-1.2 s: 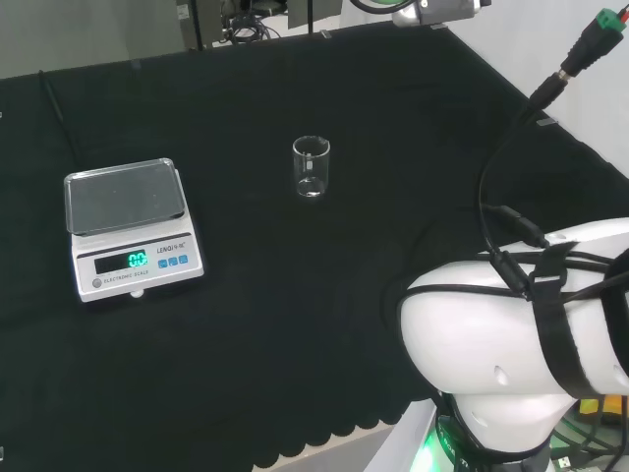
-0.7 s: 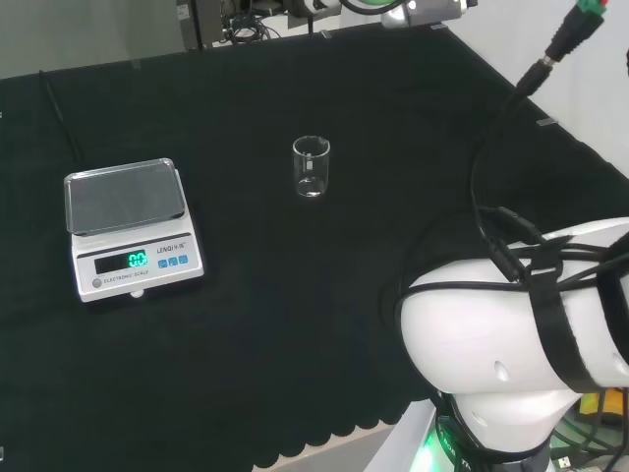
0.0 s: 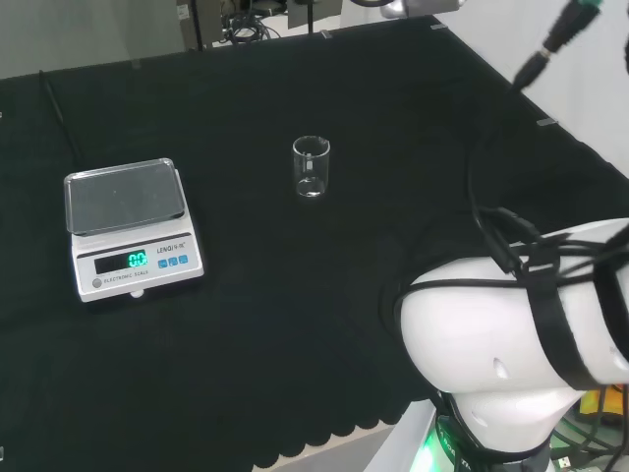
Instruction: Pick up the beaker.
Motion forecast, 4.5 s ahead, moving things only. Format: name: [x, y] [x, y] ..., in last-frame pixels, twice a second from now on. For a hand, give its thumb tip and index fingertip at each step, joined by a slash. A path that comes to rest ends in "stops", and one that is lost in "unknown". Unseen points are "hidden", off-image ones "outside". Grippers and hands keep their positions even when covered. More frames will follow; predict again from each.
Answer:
white and black robot hand: outside outside [285, 112]/[350, 126] [286, 123]/[348, 137] [286, 142]/[346, 156] [286, 157]/[342, 171] [285, 167]/[337, 181] [286, 173]/[334, 186] [292, 173]/[332, 183] [297, 173]/[331, 180]

